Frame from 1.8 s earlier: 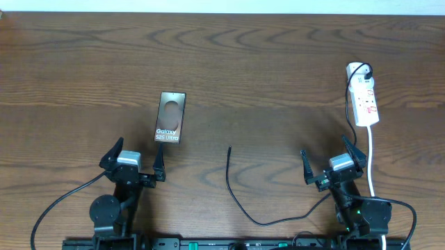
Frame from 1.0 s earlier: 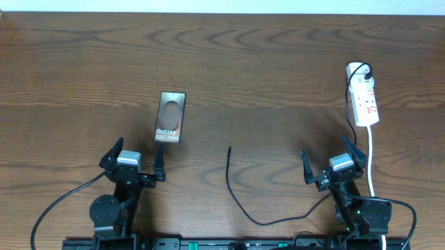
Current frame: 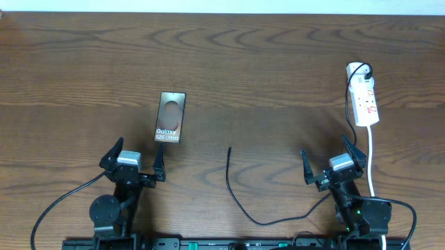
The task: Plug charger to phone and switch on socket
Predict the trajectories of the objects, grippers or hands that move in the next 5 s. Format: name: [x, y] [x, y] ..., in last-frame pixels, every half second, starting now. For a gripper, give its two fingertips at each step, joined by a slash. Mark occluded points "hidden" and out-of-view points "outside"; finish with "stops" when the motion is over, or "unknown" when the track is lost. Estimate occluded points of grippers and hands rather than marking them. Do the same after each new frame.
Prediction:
robot's left gripper: [125, 140]/[161, 146] [125, 140]/[161, 146] [125, 140]/[161, 146] [125, 140]/[161, 146] [124, 139]/[161, 146] [121, 139]/[157, 142] [112, 115]/[149, 114] [111, 96]/[147, 90] [131, 102]/[138, 101] [132, 113]/[167, 111] [137, 103]/[171, 102]

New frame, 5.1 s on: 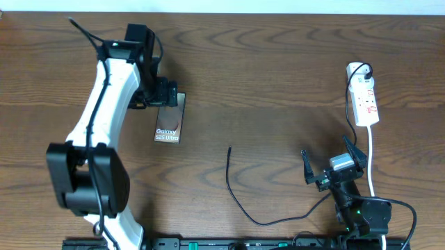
robot's left gripper: [139, 106]/[173, 105] [149, 105]/[182, 105] [152, 115]/[183, 115] [153, 120]/[183, 120] [154, 117]/[184, 117] [154, 117]/[184, 117] [154, 116]/[184, 116] [156, 120]/[185, 121] stops

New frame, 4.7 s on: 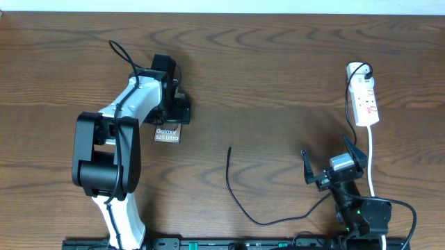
Galaxy S25 Ultra phone: [170, 117] [170, 117] [170, 117] [170, 117] [170, 117] [170, 117] [169, 117] [169, 117] [169, 117] [168, 116] [175, 105]
robot's left gripper: [155, 121]/[184, 122] [155, 121]/[184, 122] [155, 121]/[184, 122] [156, 121]/[184, 122] [157, 121]/[183, 122] [157, 121]/[183, 122] [158, 121]/[182, 122] [159, 121]/[181, 122] [159, 121]/[181, 122] [158, 117]/[181, 118] [161, 109]/[185, 109]

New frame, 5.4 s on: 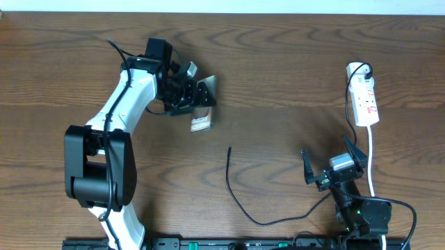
Galaxy S25 Ultra phone: [203, 104] [222, 94] [226, 88] stops
robot's left gripper: [196, 110]/[215, 104] [216, 105]/[228, 87] [223, 100]/[231, 75] stops

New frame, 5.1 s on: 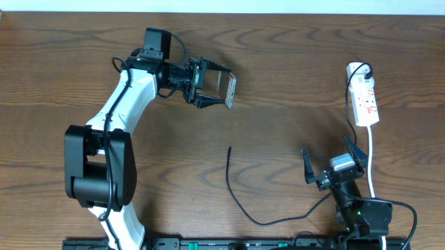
Galaxy S25 Ultra phone: [227, 86] [229, 74] [224, 67] [229, 61] [248, 63] [264, 66] [274, 67] [275, 67] [274, 67] [273, 67] [282, 64]
robot's left gripper: [224, 98]/[230, 72] [225, 85]/[232, 63] [217, 80]/[226, 59] [226, 71]/[234, 49] [239, 74]/[247, 51] [265, 81]/[275, 59] [269, 82]/[280, 60] [269, 82]/[279, 59] [269, 82]/[279, 59] [268, 82]/[279, 59] [256, 78]/[267, 52]
robot's right gripper: [304, 150]/[342, 136] [298, 151]/[334, 135] [287, 122]/[317, 107] [245, 103]/[271, 83] [251, 96]/[280, 83] [259, 91]/[288, 83] [261, 86]/[286, 83] [261, 82]/[279, 80] [267, 82]/[273, 82] [273, 81]/[273, 81] [282, 76]/[282, 76]

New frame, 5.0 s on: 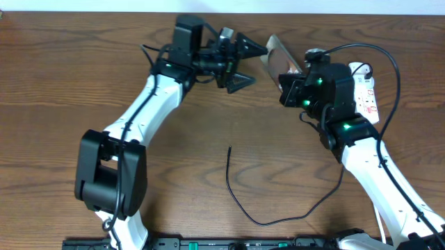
Galaxy S25 Ultra phone: [282, 64] [268, 51] [252, 53] [249, 53] [250, 51] [241, 47] [213, 47] [169, 53] [152, 56] stops
robot's left gripper: [256, 78]/[267, 52] [233, 57]/[240, 31] [231, 38]/[236, 11] [240, 35]/[243, 16] [244, 29]/[245, 26] [244, 28]/[244, 27] [188, 15]/[188, 14] [154, 26]/[154, 25] [155, 27]/[155, 26] stops
robot's right gripper: [282, 76]/[282, 76] [271, 56]/[271, 56] [255, 62]/[255, 63] [250, 61]/[250, 61] [249, 60]/[249, 60] [251, 44]/[246, 74] [241, 57]/[247, 80] [227, 98]/[250, 115] [216, 126]/[247, 134] [214, 148]/[241, 156] [215, 150]/[238, 157]

